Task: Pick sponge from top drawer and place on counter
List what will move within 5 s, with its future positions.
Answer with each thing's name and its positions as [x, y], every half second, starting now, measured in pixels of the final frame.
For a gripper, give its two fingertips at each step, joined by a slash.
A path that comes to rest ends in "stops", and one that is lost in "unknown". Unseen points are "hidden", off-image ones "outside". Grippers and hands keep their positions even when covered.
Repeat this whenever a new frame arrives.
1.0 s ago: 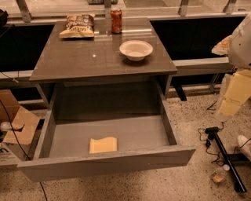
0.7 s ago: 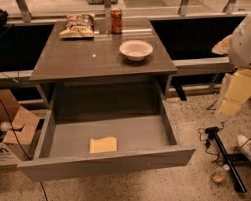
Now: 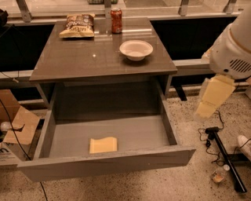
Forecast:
robot gripper with yellow fingers: [199, 119]/[203, 59] [176, 123]/[189, 70] [168, 124]/[186, 73] [156, 124]/[178, 83] [140, 124]/[170, 100] [131, 126]/[167, 108] [127, 126]/[165, 112] [111, 131]/[151, 119] [95, 137]/[137, 128] [96, 141]/[132, 135] [96, 146]/[126, 142]

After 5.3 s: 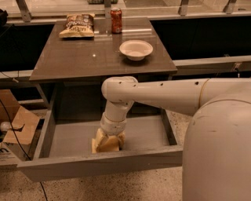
yellow sponge: [105, 145] [100, 145] [99, 139] [101, 130] [108, 113] [110, 84] [106, 62] [96, 56] [90, 52] [89, 52] [88, 51]
robot gripper with yellow fingers: [96, 149]/[122, 147] [99, 146]/[116, 144] [102, 140]/[113, 138] [106, 131]/[114, 129] [114, 114]/[122, 113] [116, 84]/[124, 83] [112, 63]/[120, 61] [103, 56]/[111, 55] [96, 54]/[104, 52] [95, 53]/[103, 52] [93, 52]/[102, 51]

